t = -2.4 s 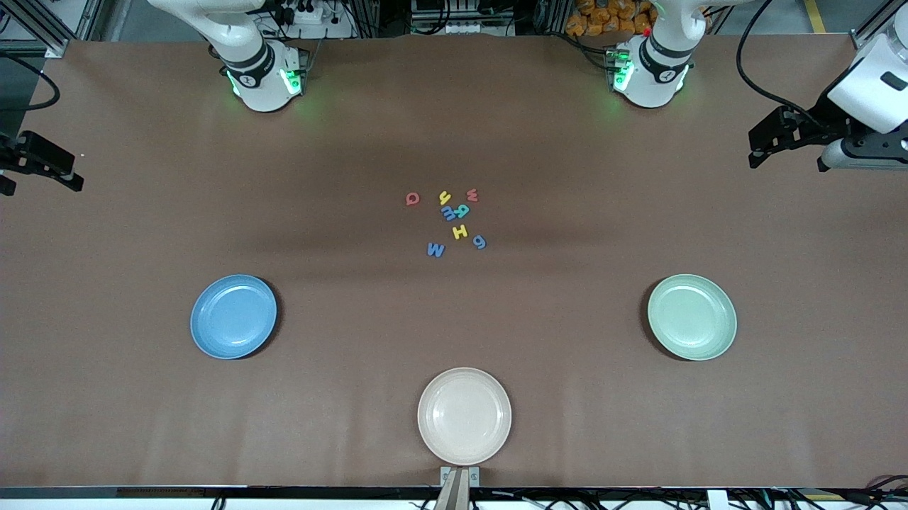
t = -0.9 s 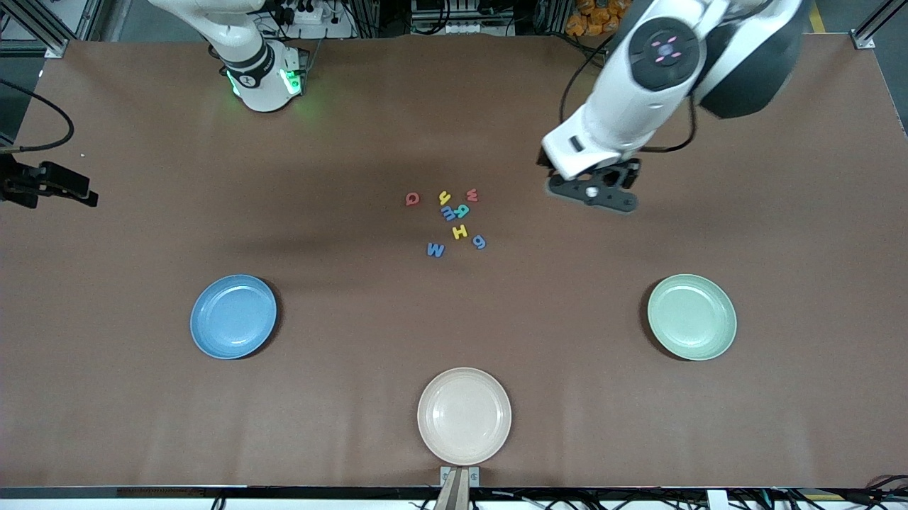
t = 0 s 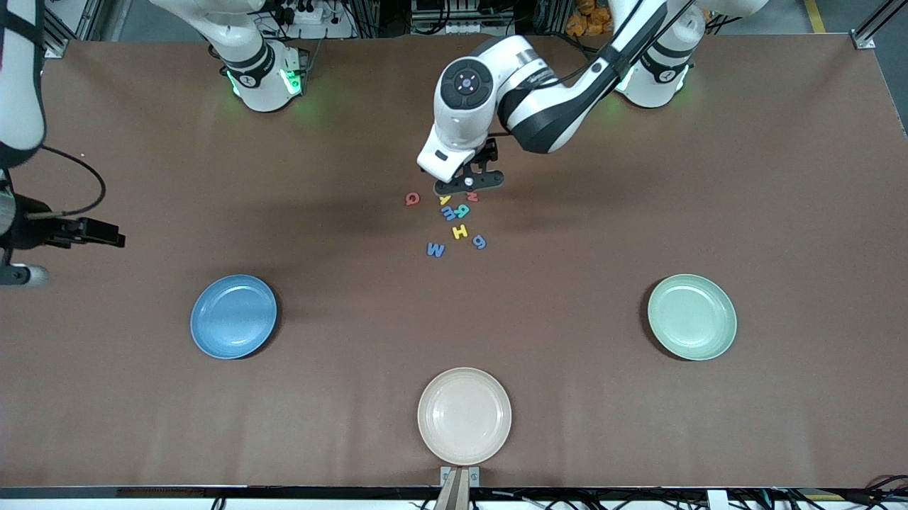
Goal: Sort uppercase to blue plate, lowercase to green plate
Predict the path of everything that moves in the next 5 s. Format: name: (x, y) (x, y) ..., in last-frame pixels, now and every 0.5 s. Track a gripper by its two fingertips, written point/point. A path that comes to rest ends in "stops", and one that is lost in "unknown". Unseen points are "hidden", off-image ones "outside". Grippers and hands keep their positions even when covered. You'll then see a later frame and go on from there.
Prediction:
robot's left gripper: (436, 171)/(476, 164) (429, 195)/(462, 179) (427, 209)/(457, 192) (433, 212)/(458, 198) (432, 211)/(457, 197) (435, 213)/(458, 200) stops
robot's right gripper: (73, 244)/(123, 243) (124, 274)/(166, 271) (156, 287)/(196, 283) (169, 287)/(207, 284) stops

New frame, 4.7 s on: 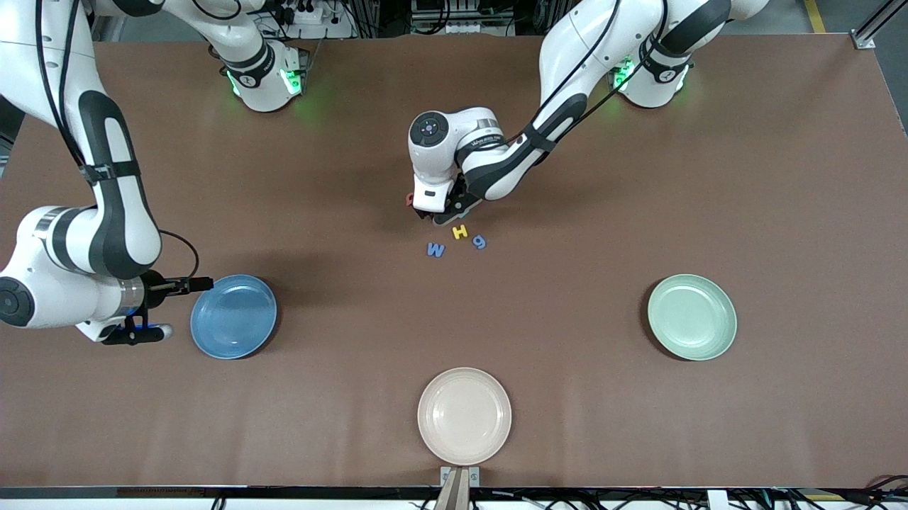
robot's left gripper: (430, 215)/(451, 202) (433, 218)/(453, 205) (434, 219)/(453, 206) (436, 217)/(445, 211) (437, 226)/(445, 221) (528, 273)/(539, 269) (629, 298)/(641, 299) (675, 305)/(686, 308) (677, 305)/(698, 313) (646, 295)/(686, 309) (651, 267)/(700, 281)
robot's right gripper: (173, 287)/(210, 283) (174, 287)/(211, 283) (174, 287)/(211, 283) (174, 287)/(211, 283) (174, 287)/(211, 283) (209, 296)/(245, 292) (243, 293)/(280, 292) (285, 287)/(323, 287) (314, 276)/(354, 275) (334, 261)/(374, 258) (365, 254)/(405, 258)

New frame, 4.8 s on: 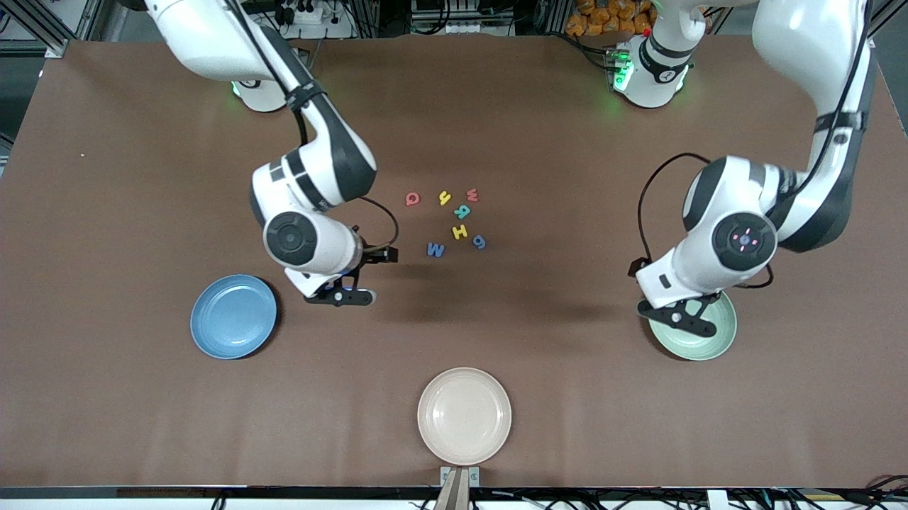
robot's left gripper: (641, 280)/(686, 295) (679, 242)/(734, 255) (691, 236)/(745, 246) (688, 235)/(742, 246) (686, 234)/(739, 244) (686, 232)/(738, 242) (685, 231)/(738, 242) (684, 232)/(737, 242) (674, 230)/(726, 242) (596, 225)/(644, 238) (502, 216)/(545, 225)
robot's right gripper: (347, 256)/(388, 257) (392, 256)/(430, 261) (406, 253)/(442, 259) (408, 251)/(442, 258) (418, 244)/(452, 251) (417, 244)/(451, 252) (418, 246)/(452, 254) (433, 252)/(449, 255) (422, 261)/(437, 263) (323, 304)/(340, 303) (238, 323)/(254, 319)

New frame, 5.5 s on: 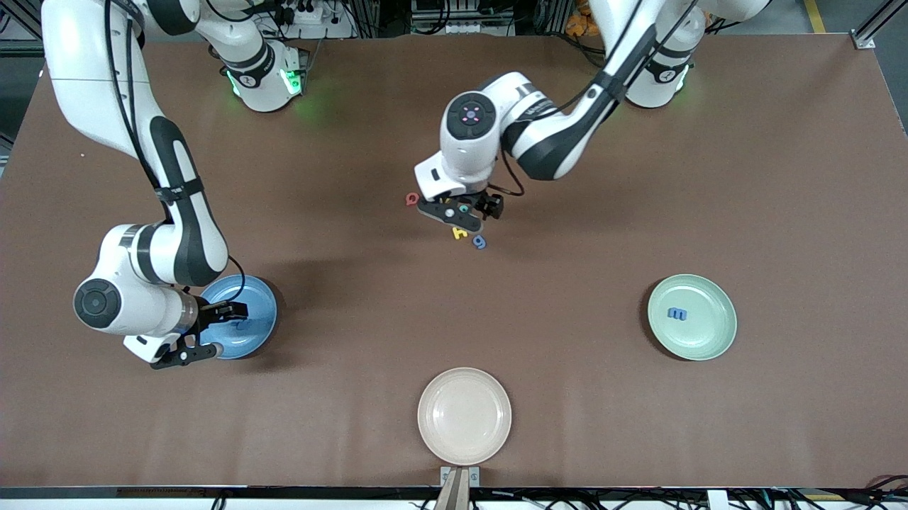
robot's left gripper: (445, 200)/(482, 215) (431, 187)/(468, 196) (448, 195)/(484, 191) (455, 195)/(489, 189) (460, 192)/(491, 187) (460, 193)/(487, 190) (461, 194)/(486, 191) (461, 194)/(485, 191) (461, 195)/(484, 192) (462, 196)/(483, 194) (466, 198)/(476, 196)
robot's right gripper: (208, 324)/(243, 316) (202, 323)/(240, 315) (203, 303)/(241, 296) (197, 262)/(236, 255) (213, 264)/(251, 257) (220, 263)/(258, 257) (244, 263)/(283, 259) (249, 268)/(288, 266) stops

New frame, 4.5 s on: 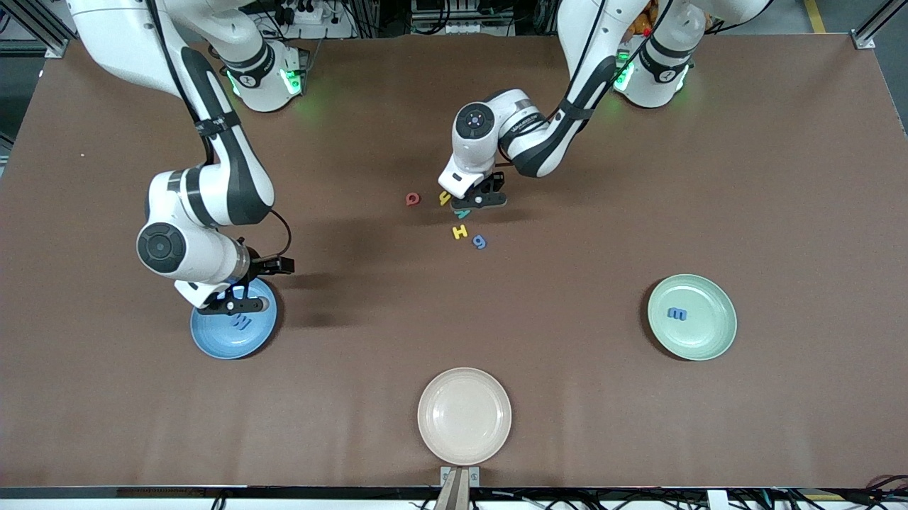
robot's left gripper: (462, 196)/(483, 194) (466, 198)/(475, 197) (484, 215)/(495, 213) (571, 243)/(583, 244) (622, 264)/(633, 265) (676, 285)/(688, 287) (683, 302)/(694, 305) (680, 309)/(704, 315) (660, 303)/(699, 313) (600, 273)/(641, 280) (521, 234)/(561, 238)
robot's right gripper: (249, 272)/(287, 270) (249, 272)/(288, 269) (260, 276)/(299, 269) (373, 268)/(409, 247) (406, 277)/(437, 255) (435, 260)/(465, 239) (436, 249)/(467, 232) (441, 237)/(473, 222) (444, 240)/(475, 224) (442, 240)/(473, 225) (450, 237)/(465, 230)

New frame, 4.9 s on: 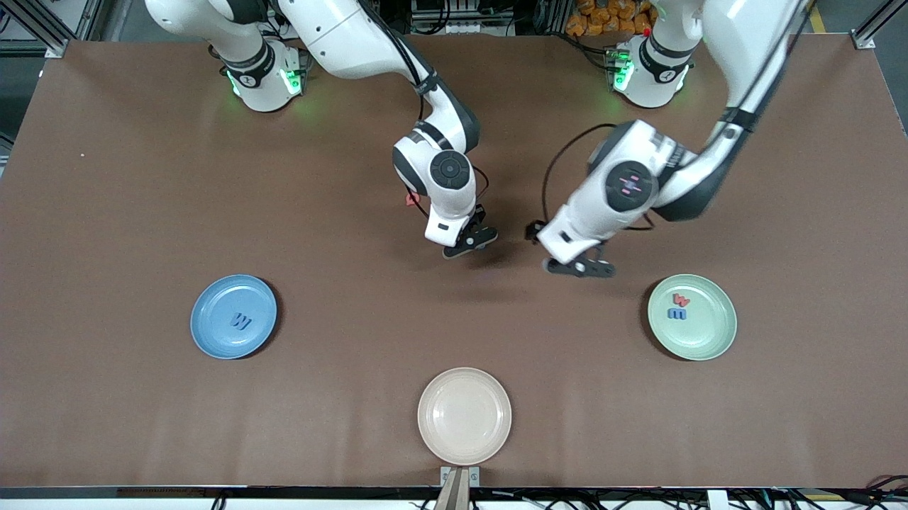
yellow uppercase letter H: hidden hidden hidden (279, 323) (248, 336) (226, 344) stops
robot's left gripper: (536, 242)/(576, 246) (510, 229)/(550, 231) (513, 232)/(553, 234) (480, 211)/(519, 215) (432, 185)/(467, 198) (417, 180)/(446, 194) (424, 190)/(451, 203) (426, 188)/(450, 200) (430, 191)/(450, 201) (437, 197)/(446, 201) (449, 224)/(459, 227)
robot's right gripper: (447, 238)/(467, 229) (446, 240)/(458, 236) (375, 277)/(388, 274) (290, 309)/(304, 305) (210, 326)/(227, 318) (187, 330)/(226, 313) (187, 333)/(227, 316) (190, 337)/(230, 320) (193, 337)/(232, 320) (204, 334)/(243, 319) (241, 318)/(280, 306)

